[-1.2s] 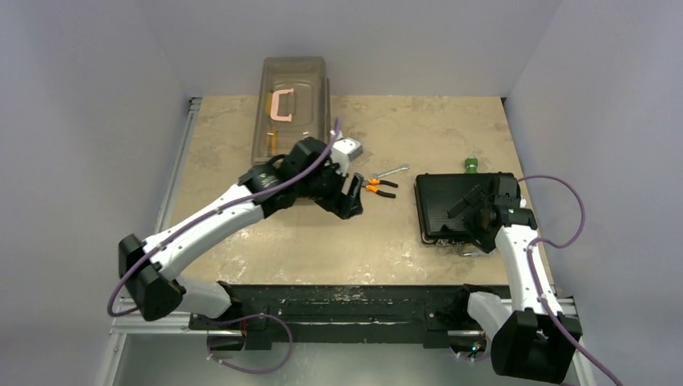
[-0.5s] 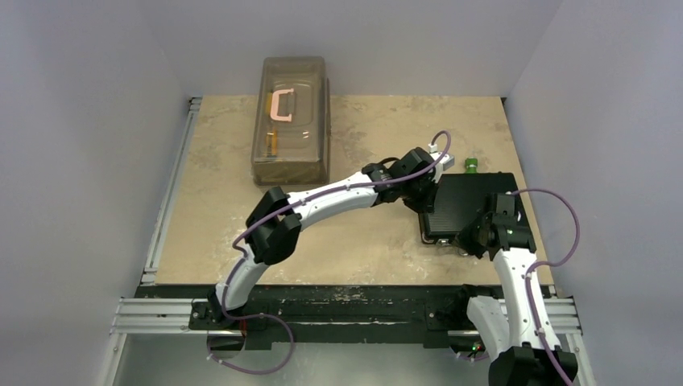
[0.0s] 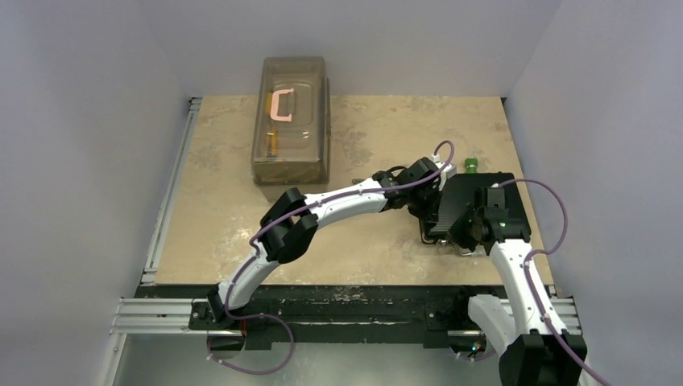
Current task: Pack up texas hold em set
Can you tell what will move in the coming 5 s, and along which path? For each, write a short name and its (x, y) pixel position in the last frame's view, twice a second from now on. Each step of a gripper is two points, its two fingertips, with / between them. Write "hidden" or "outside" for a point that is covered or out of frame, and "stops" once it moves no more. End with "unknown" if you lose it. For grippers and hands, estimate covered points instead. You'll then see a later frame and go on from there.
robot's left gripper: (439, 220)/(439, 220) (440, 222)/(440, 222) (439, 221)/(439, 221) (439, 221)/(439, 221) (437, 221)/(437, 221) (434, 222)/(434, 222) (433, 222)/(433, 222) (433, 223)/(433, 223) (433, 223)/(433, 223) (433, 223)/(433, 223) (419, 216)/(420, 217)
robot's right gripper: (445, 236)/(445, 236) (447, 238)/(447, 238) (445, 245)/(445, 245) (448, 263)/(448, 263) (455, 241)/(455, 241) (492, 241)/(492, 241) (515, 247)/(515, 247) (519, 241)/(519, 241) (516, 250)/(516, 250) (511, 250)/(511, 250) (469, 180)/(469, 180)

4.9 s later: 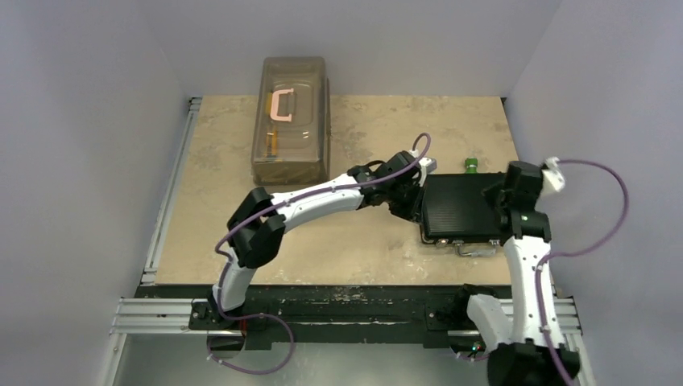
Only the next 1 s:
robot's left gripper: (422, 221)/(422, 221) (343, 188)/(348, 190) (195, 193)/(217, 204)
robot's right gripper: (491, 190)/(491, 190) (404, 183)/(406, 184) (463, 167)/(498, 167)

